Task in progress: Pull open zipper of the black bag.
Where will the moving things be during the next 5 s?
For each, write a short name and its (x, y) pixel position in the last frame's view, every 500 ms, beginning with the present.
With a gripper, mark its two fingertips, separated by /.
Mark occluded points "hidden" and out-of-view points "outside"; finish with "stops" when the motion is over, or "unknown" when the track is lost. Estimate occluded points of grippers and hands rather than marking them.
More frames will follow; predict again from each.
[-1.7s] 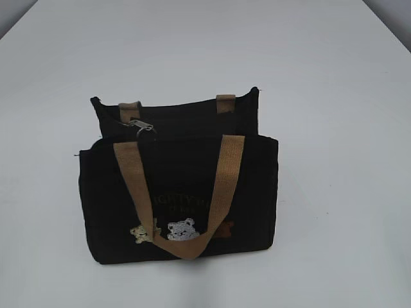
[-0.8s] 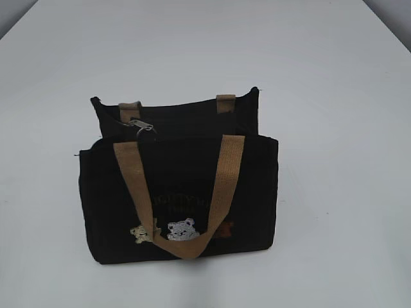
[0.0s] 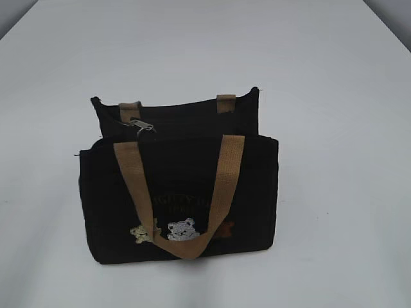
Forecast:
black bag with tan straps: (179, 180) (179, 181) (179, 181) (182, 179) (186, 177) (186, 177) (186, 178) (188, 177) stops
robot's left gripper: outside (41, 121)/(52, 110) (110, 137)/(126, 124) (126, 133)/(127, 132) (127, 122)/(127, 122) (127, 122)/(127, 122) (127, 123)/(127, 123) (128, 122)/(128, 121) (127, 122)/(128, 121) (127, 121)/(128, 121) (124, 115)/(125, 115)
robot's right gripper: outside outside (360, 139)/(393, 120) (218, 82)/(242, 59) (140, 113)/(155, 92) (143, 125)/(156, 104) (160, 130)/(165, 119) (183, 122)/(183, 122) (238, 103)/(238, 103) (211, 106)/(212, 105) (161, 128)/(170, 116)

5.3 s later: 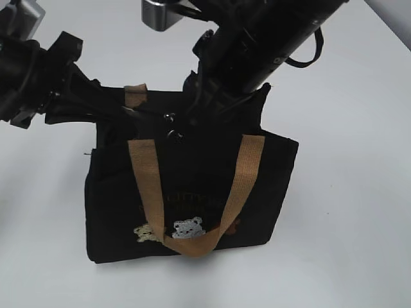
robot's right gripper: (176, 130)/(183, 119) (190, 124)/(190, 124) (175, 137)/(182, 127) (174, 130)/(175, 130) (207, 121)/(207, 121) (294, 102)/(294, 102) (265, 99)/(268, 98) (231, 117)/(242, 111) (246, 129)/(246, 129) (255, 126)/(255, 126) (227, 114)/(243, 106)

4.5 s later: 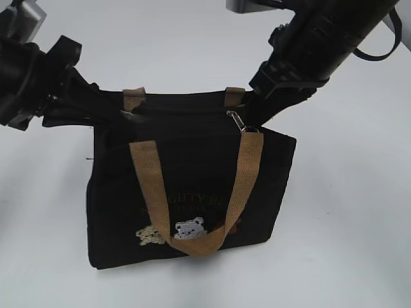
black bag with tan straps: (188, 176) (196, 176) (203, 176) (210, 175) (198, 169) (184, 162) (172, 171) stops
robot's left gripper: (123, 120)/(123, 120) (123, 120)/(123, 120) (123, 120)/(123, 120) (129, 119)/(129, 119) (121, 119)/(121, 119) (111, 104)/(112, 103) (20, 109)/(49, 106) outside stops
robot's right gripper: (253, 125)/(253, 124) (226, 114)/(242, 106) (245, 128)/(246, 127) (275, 120)/(275, 120) (300, 119)/(300, 119) (306, 113)/(309, 112) (309, 116)/(336, 110) outside outside stops

